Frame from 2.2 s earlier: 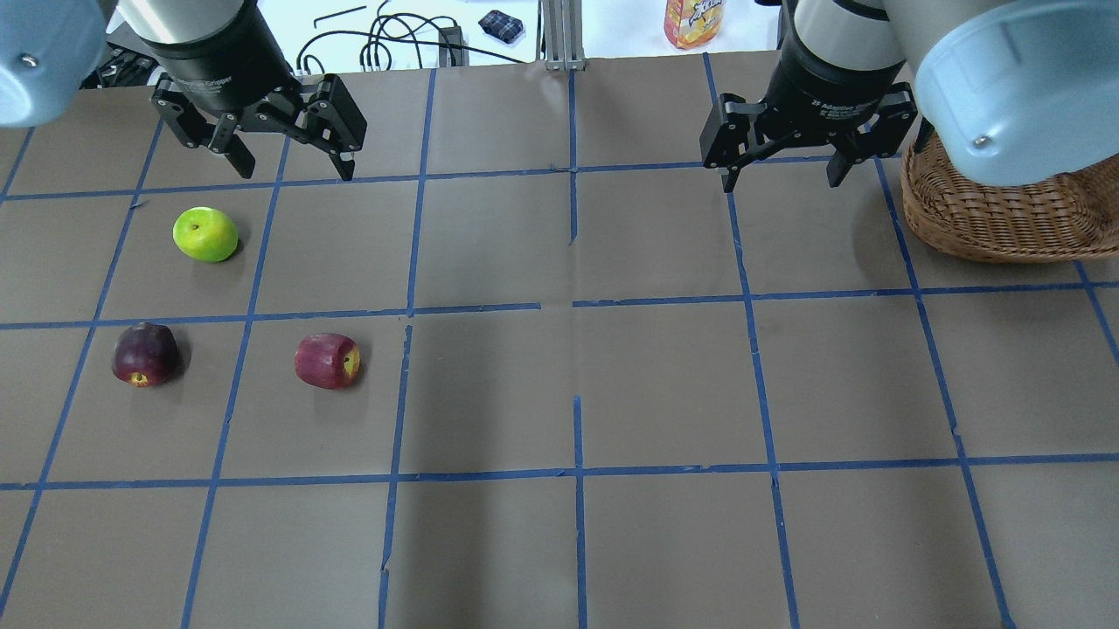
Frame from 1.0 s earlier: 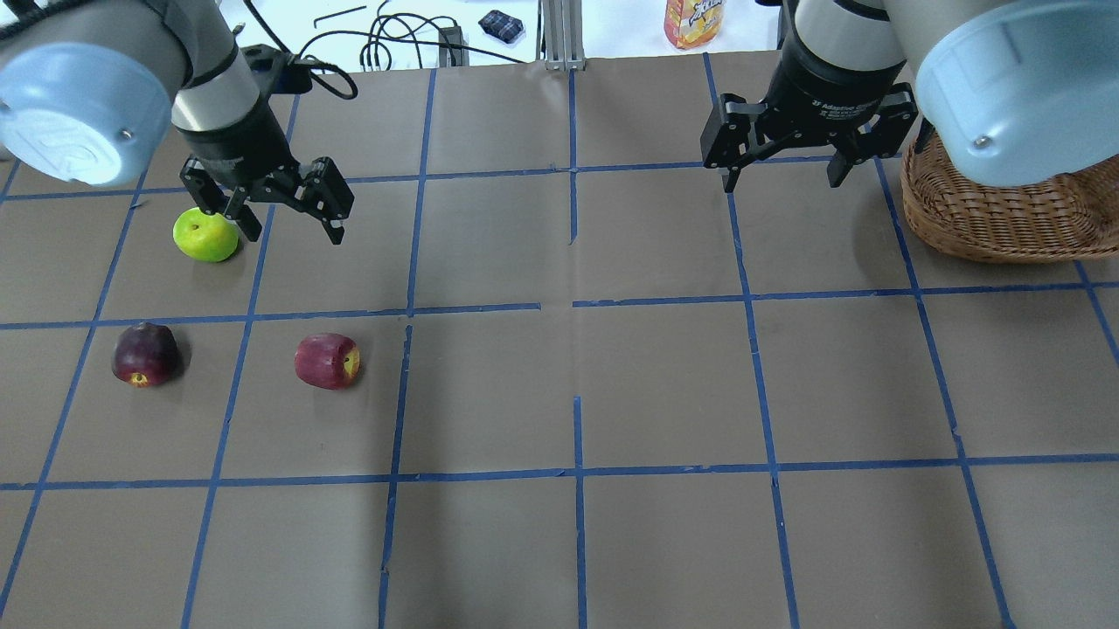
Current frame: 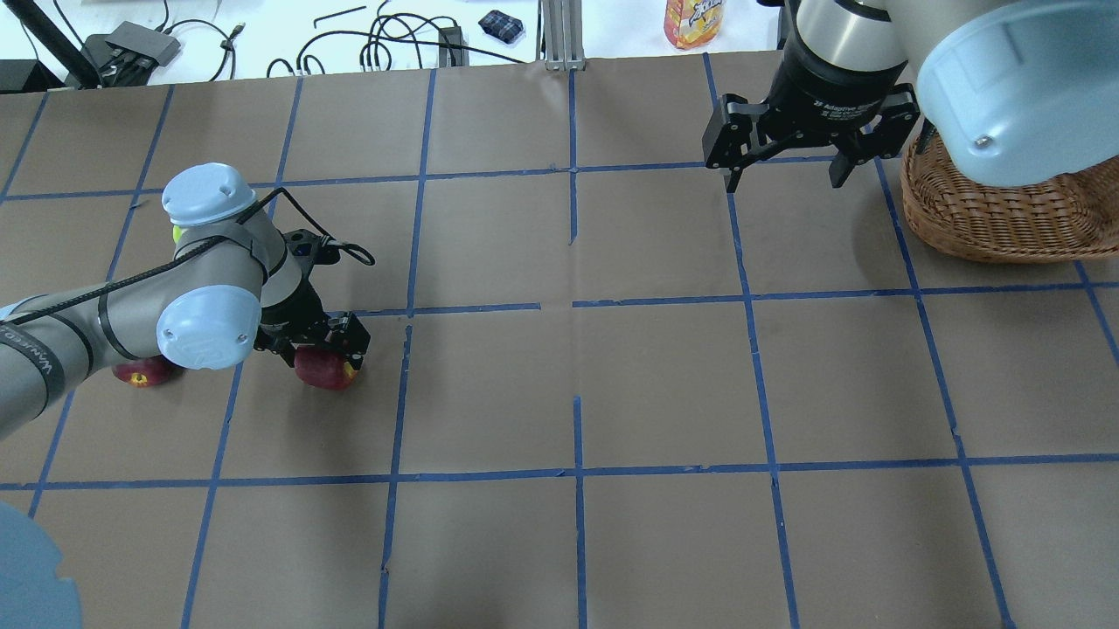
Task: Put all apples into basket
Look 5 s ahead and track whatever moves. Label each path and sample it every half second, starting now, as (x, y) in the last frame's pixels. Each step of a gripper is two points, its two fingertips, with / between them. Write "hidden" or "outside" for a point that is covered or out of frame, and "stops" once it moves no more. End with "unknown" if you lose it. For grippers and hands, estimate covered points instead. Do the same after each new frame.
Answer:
red apple: (327, 360) (338, 349) (444, 321) (544, 313) (591, 321) stops
robot's left gripper: (298, 360)/(357, 363) (317, 357)/(360, 358) (413, 319)/(458, 315) (542, 320)/(587, 312) (550, 315)/(610, 304) (421, 247)/(488, 247) (205, 236)/(269, 238) (82, 283)/(139, 292) (91, 339)/(147, 340) (106, 354)/(164, 348) (115, 356)/(171, 350)
robot's right gripper: (733, 184)/(829, 180) (733, 184)/(829, 180) (733, 184)/(830, 180) (731, 185)/(828, 181) (733, 185)/(830, 181) (733, 185)/(830, 181) (698, 197)/(791, 193) (580, 252)/(656, 253) (561, 285)/(627, 273) (562, 305)/(624, 295) (569, 328)/(628, 319)

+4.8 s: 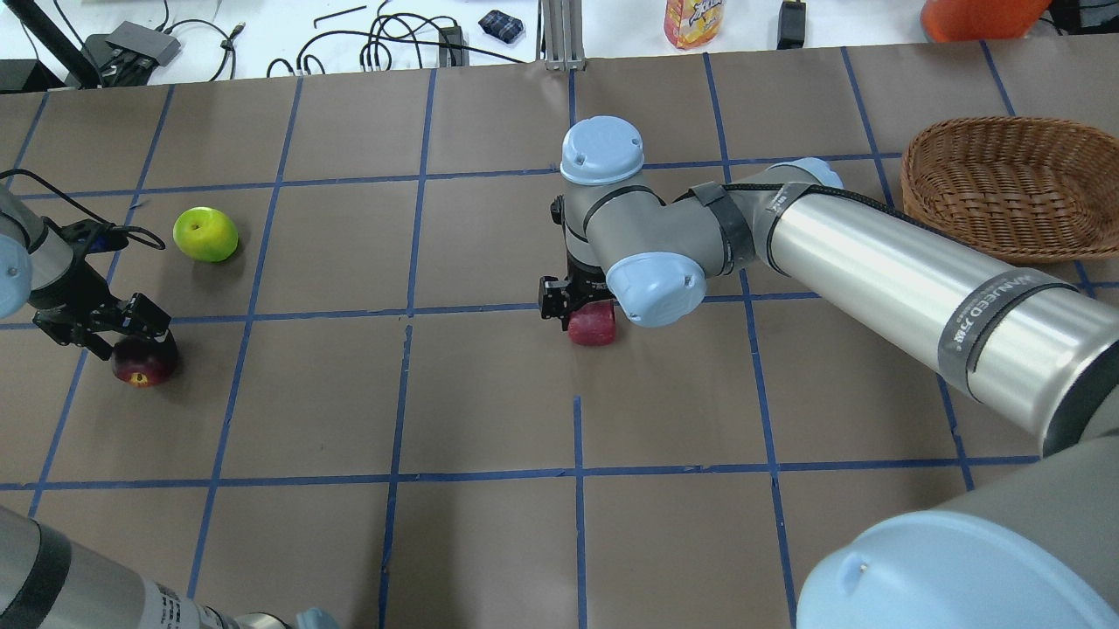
red apple: (591, 316) (610, 293) (701, 230) (896, 169) (1023, 168) (1074, 190) (1093, 191) (1085, 190) hidden hidden (1084, 187)
dark purple-red apple: (147, 355) (145, 355) (151, 342) (213, 302) (379, 284) (548, 293) (579, 300) (587, 296) stops
robot's left gripper: (111, 355)/(168, 349) (120, 362)/(176, 356) (122, 361)/(169, 359) (188, 302)/(233, 307) (398, 269)/(448, 272) (543, 293)/(594, 286) (547, 291)/(609, 278) (387, 239)/(449, 240) (192, 210)/(252, 220) (138, 215)/(191, 226) (176, 225)/(223, 235)
robot's right gripper: (568, 325)/(628, 315) (576, 322)/(621, 315) (655, 228)/(702, 227) (877, 173)/(925, 173) (1036, 169)/(1080, 164) (1098, 181)/outside (1081, 171)/outside (906, 148)/(972, 146) (699, 186)/(768, 184) (586, 258)/(649, 252) (564, 296)/(625, 293)

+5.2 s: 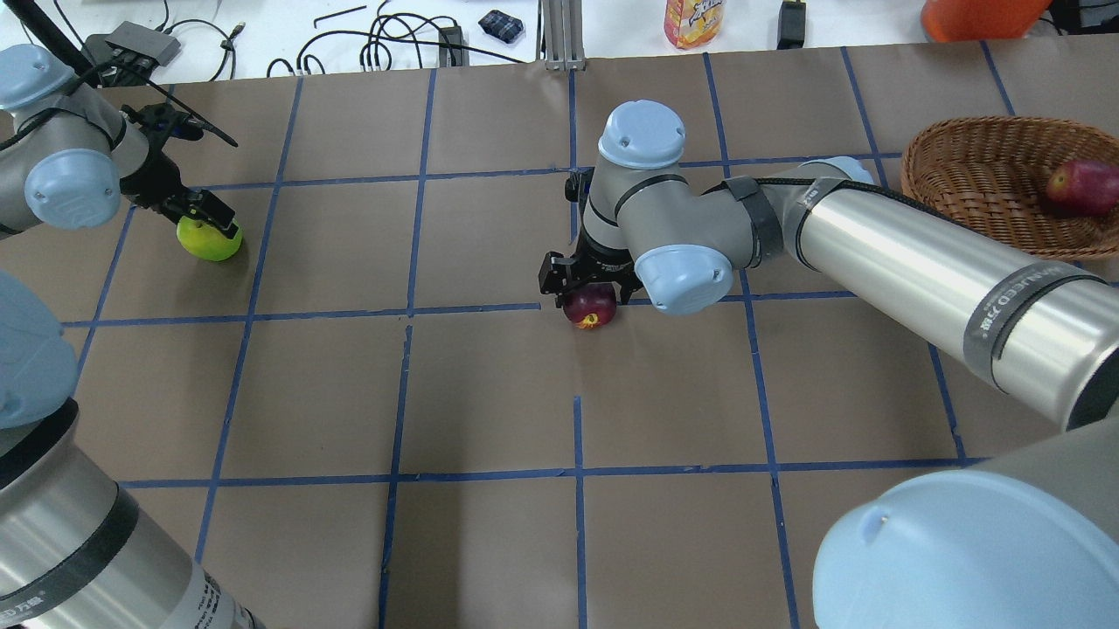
dark purple-red apple: (591, 299) (607, 280) (655, 237) (853, 174) (1015, 153) (1024, 181) (1000, 189) (981, 190) stops
green apple: (210, 232) (207, 231) (211, 226) (340, 212) (498, 256) (560, 296) (575, 310) (582, 318) stops
robot's left gripper: (185, 221)/(232, 232) (192, 222)/(238, 235) (192, 215)/(234, 230) (320, 196)/(371, 204) (473, 255)/(530, 247) (530, 301)/(585, 285) (547, 313)/(606, 292) (471, 265)/(535, 256) (334, 221)/(404, 222) (272, 193)/(351, 199) (271, 201)/(351, 206)
robot's right gripper: (561, 302)/(622, 300) (568, 304)/(617, 302) (625, 239)/(676, 243) (830, 171)/(882, 177) (1000, 163)/(1049, 153) (1034, 177)/(1087, 165) (957, 170)/(1011, 157) (771, 199)/(835, 194) (619, 251)/(684, 252) (548, 302)/(612, 304) (560, 310)/(622, 309)

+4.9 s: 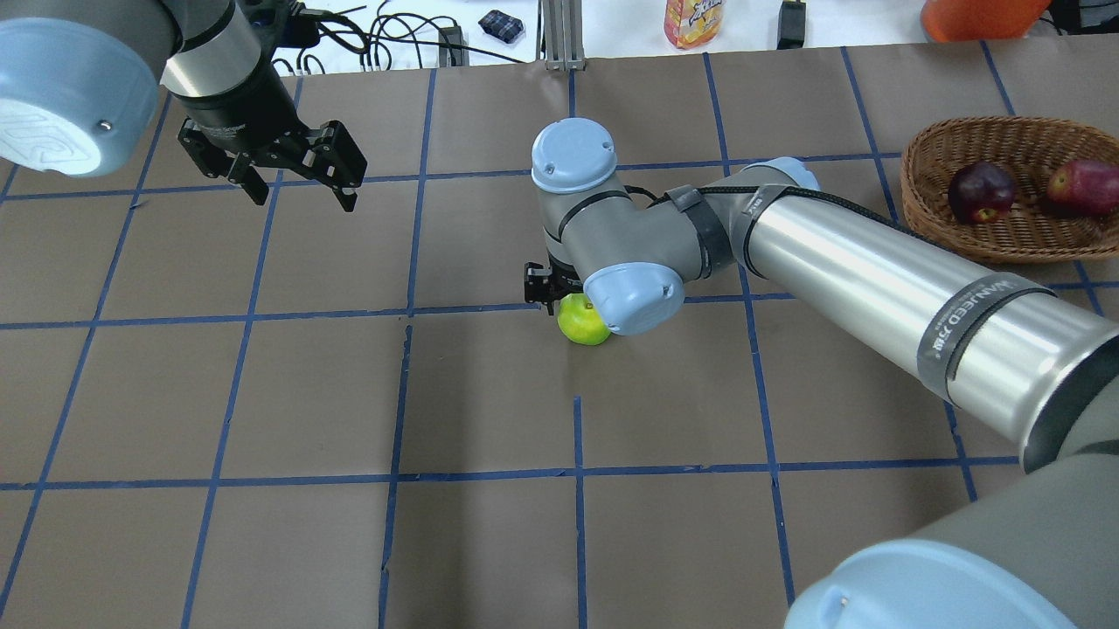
dark purple-red apple: (983, 192) (983, 192) (983, 192) (983, 192) (983, 192) (983, 192) (983, 192) (983, 192) (978, 191) (966, 193) (955, 196)
green apple: (586, 316) (592, 319) (596, 316) (603, 306) (621, 281) (772, 189) (954, 157) (1082, 158) (1044, 184) (1032, 195) (1033, 199)
robot's right gripper: (555, 310)/(618, 309) (571, 317)/(632, 314) (576, 317)/(637, 314) (580, 301)/(637, 299) (595, 276)/(651, 274) (724, 179)/(785, 176) (938, 149)/(996, 139) (1069, 152)/outside (1063, 147)/(1117, 137) (1052, 128)/(1113, 118) (987, 87)/(1065, 82)

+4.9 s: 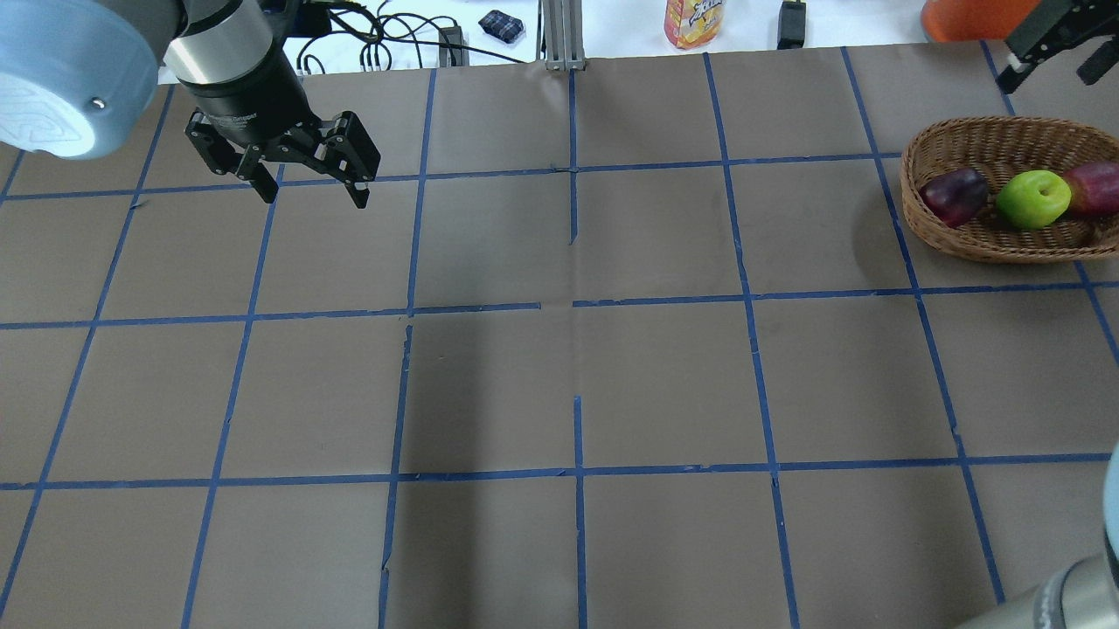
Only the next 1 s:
robot's right gripper: (1007, 88)/(1082, 80) (847, 110)/(942, 113) (732, 127)/(835, 130)

